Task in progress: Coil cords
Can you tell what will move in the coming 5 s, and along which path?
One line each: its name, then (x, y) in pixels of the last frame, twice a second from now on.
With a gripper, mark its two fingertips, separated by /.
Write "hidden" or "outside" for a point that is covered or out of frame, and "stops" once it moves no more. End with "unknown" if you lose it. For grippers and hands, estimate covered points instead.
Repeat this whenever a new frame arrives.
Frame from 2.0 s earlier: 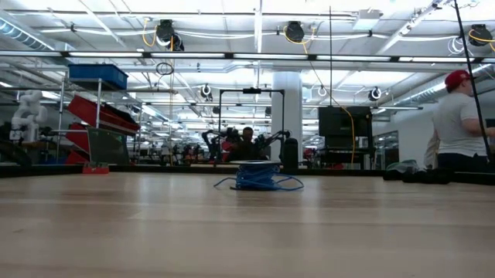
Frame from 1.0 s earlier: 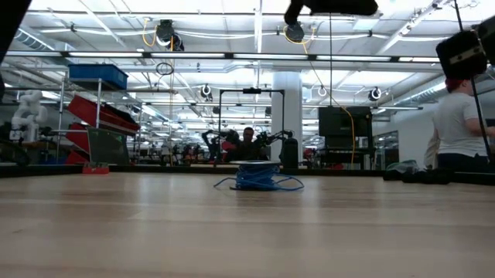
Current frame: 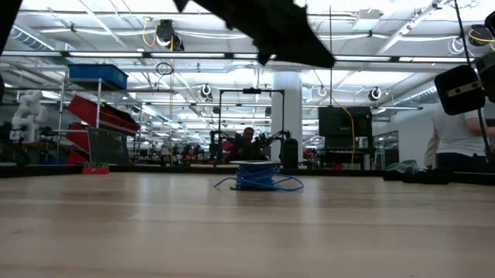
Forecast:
left gripper: (333, 62)/(262, 62) (258, 47)/(198, 58) (201, 59)/(150, 78) (179, 68)/(131, 88) (157, 77)/(113, 100) (149, 68)/(107, 93) (138, 58)/(103, 84) (127, 58)/(98, 85) (121, 57)/(96, 83) (118, 54)/(97, 81) (114, 55)/(97, 85)
right gripper: (477, 65)/(446, 107) (470, 60)/(439, 103) (459, 65)/(432, 103) (420, 73)/(422, 102) (412, 75)/(421, 102) (412, 75)/(421, 102) (412, 76)/(421, 103) (411, 76)/(421, 104) (411, 76)/(420, 104) (407, 78)/(418, 104) (401, 80)/(415, 106)

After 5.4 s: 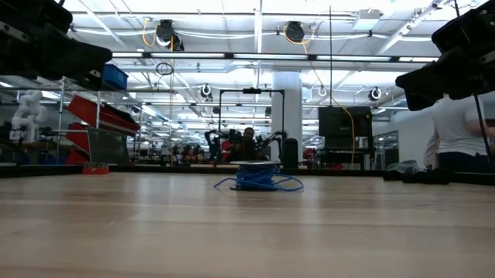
right gripper: (397, 81)/(413, 107) (396, 71)/(414, 101) (396, 62)/(415, 95) (398, 64)/(415, 96) (401, 66)/(416, 97) (398, 61)/(414, 97) stops

